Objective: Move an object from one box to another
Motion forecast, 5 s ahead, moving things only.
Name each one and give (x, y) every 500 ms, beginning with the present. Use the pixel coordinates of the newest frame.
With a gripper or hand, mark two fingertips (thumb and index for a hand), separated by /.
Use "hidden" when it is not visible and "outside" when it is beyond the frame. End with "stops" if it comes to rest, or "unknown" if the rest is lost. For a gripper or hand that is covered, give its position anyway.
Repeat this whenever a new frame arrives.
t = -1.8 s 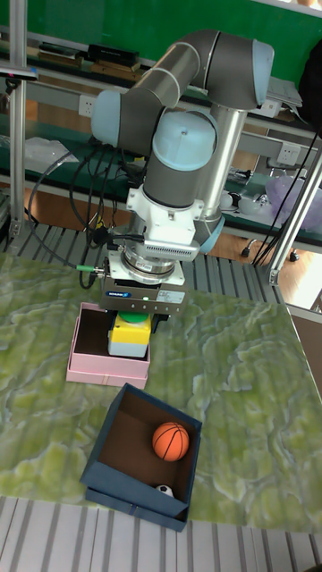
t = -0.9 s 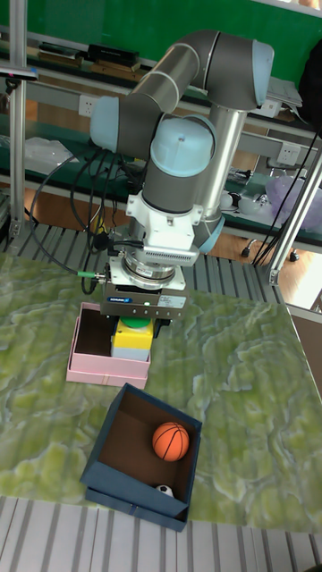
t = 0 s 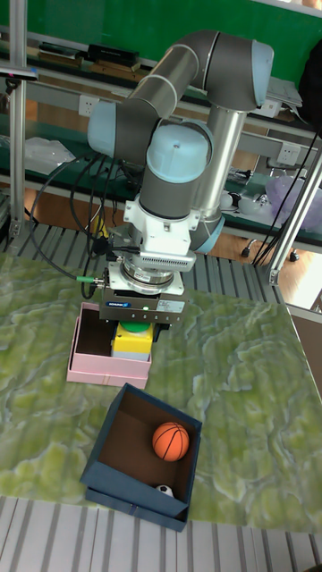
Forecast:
yellow switch box with green button: (133, 344) (132, 346) (131, 348) (130, 350) (130, 351) (131, 353) (132, 354) stops
pink box: (110, 346) (110, 346) (110, 346) (110, 346) (110, 346) (111, 346) (111, 347) (113, 348) (116, 348) stops
robot gripper: (113, 340)/(154, 342) (112, 342)/(153, 345) (111, 345)/(152, 348) (110, 347)/(152, 350) (111, 348)/(152, 351) (111, 350)/(153, 353) (112, 351)/(153, 354) (110, 352)/(160, 354) (109, 352)/(166, 354) (114, 351)/(170, 353) (120, 350)/(174, 352)

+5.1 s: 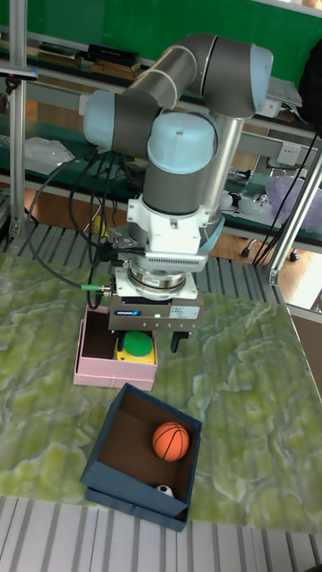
robot gripper: (120, 350)/(174, 352) (119, 363)/(175, 365) (118, 375)/(176, 378) (118, 387)/(178, 390) (118, 396)/(180, 397) (127, 401)/(190, 401) (132, 400)/(195, 399) (136, 394)/(197, 393) (139, 388)/(198, 387) (144, 384)/(191, 382) (143, 377)/(184, 374)
human hand: outside outside outside outside outside (179, 474)/(110, 418) (180, 470)/(115, 411) (182, 463)/(123, 399) (184, 455)/(132, 387) (193, 433)/(137, 383) outside

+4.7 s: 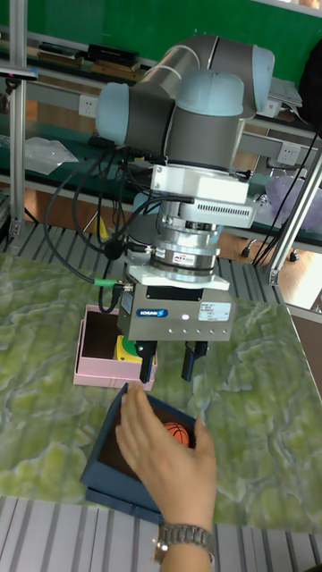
robot gripper: (145, 382)/(186, 380) (141, 374)/(183, 370) (138, 367)/(179, 363) (137, 365)/(169, 363) (136, 364)/(159, 364) (136, 362)/(152, 363) (136, 358)/(157, 357) (136, 353)/(162, 352) (144, 365)/(172, 362) (165, 399)/(193, 395) (157, 430)/(188, 424)

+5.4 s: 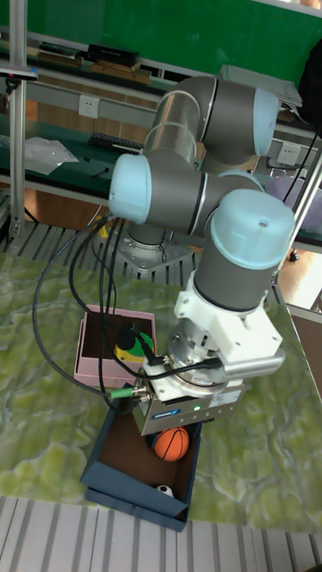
small orange basketball: (171, 441) (171, 441) (171, 441) (171, 441) (171, 442) (171, 443) (171, 444) (172, 445) (172, 446) (172, 448) (171, 449)
robot gripper: (152, 448)/(185, 441) (151, 446)/(187, 438) (149, 443)/(190, 435) (149, 443)/(191, 434) (150, 445)/(192, 436) (151, 449)/(192, 439) (152, 452)/(193, 441) (154, 455)/(194, 443) (154, 456)/(194, 444) (153, 455)/(193, 443) (152, 454)/(192, 443)

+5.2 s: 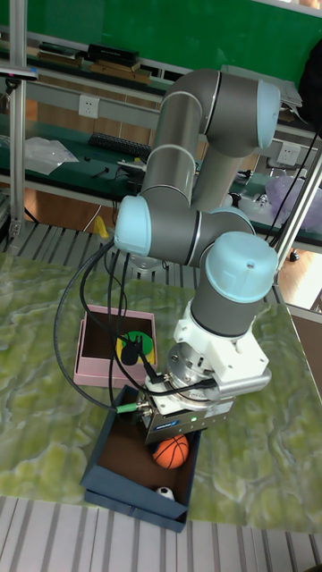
small orange basketball: (171, 450) (168, 446) (166, 432) (163, 408) (160, 377) (151, 350) (133, 329) (115, 308) (113, 310) (111, 312) (109, 316)
robot gripper: (151, 454)/(191, 443) (150, 451)/(185, 441) (148, 436)/(182, 428) (144, 411)/(181, 403) (141, 380)/(179, 373) (132, 353)/(170, 346) (115, 331)/(151, 325) (98, 310)/(131, 304) (96, 312)/(129, 306) (94, 314)/(127, 308) (91, 317)/(125, 310)

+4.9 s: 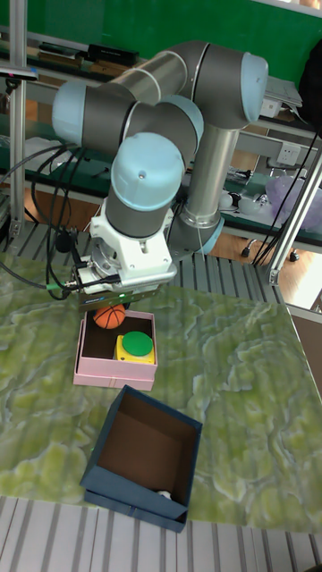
small orange basketball: (109, 313) (106, 326) (103, 338) (100, 349) (97, 357) stops
robot gripper: (92, 316)/(125, 310) (89, 322)/(126, 313) (89, 326)/(130, 316) (94, 327)/(139, 316) (102, 331)/(148, 320) (122, 346)/(157, 341) (139, 368)/(162, 366) (154, 394)/(165, 394) (159, 425)/(168, 424) (159, 439)/(168, 438) (159, 452)/(169, 450)

